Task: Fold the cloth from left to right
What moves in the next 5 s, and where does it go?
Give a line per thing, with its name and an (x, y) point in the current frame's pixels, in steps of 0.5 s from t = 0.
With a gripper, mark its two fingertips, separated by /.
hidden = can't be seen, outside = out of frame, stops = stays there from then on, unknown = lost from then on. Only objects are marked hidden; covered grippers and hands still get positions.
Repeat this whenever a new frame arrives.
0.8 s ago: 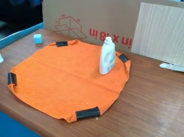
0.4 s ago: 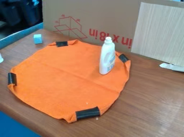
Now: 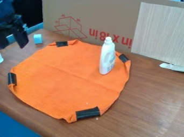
orange cloth with black taped corners: (70, 78) (70, 78) (70, 78) (70, 78) (69, 78) (67, 79) (72, 78) (80, 76) (85, 72) (91, 66) (95, 65)
white detergent bottle: (107, 57) (107, 57) (107, 57) (107, 57) (106, 57) (104, 57) (104, 57) (104, 57) (104, 57) (104, 57) (110, 62)
black robot gripper: (2, 49)/(22, 48) (1, 66)/(20, 64) (0, 77)/(18, 73) (0, 79)/(16, 74) (1, 83)/(16, 79) (5, 83)/(12, 82) (17, 68)/(22, 67) (31, 50)/(37, 48) (57, 39)/(62, 37) (85, 31)/(91, 29) (105, 27)/(113, 25)

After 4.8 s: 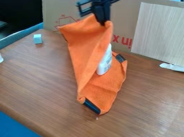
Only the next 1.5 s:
orange cloth with black taped corners: (94, 62) (98, 69) (101, 73) (101, 74)
white detergent bottle: (104, 57) (118, 69) (126, 76) (126, 76)
black robot gripper: (103, 25)/(108, 24) (109, 29)/(121, 26) (111, 28)/(130, 23) (106, 20)/(131, 14)

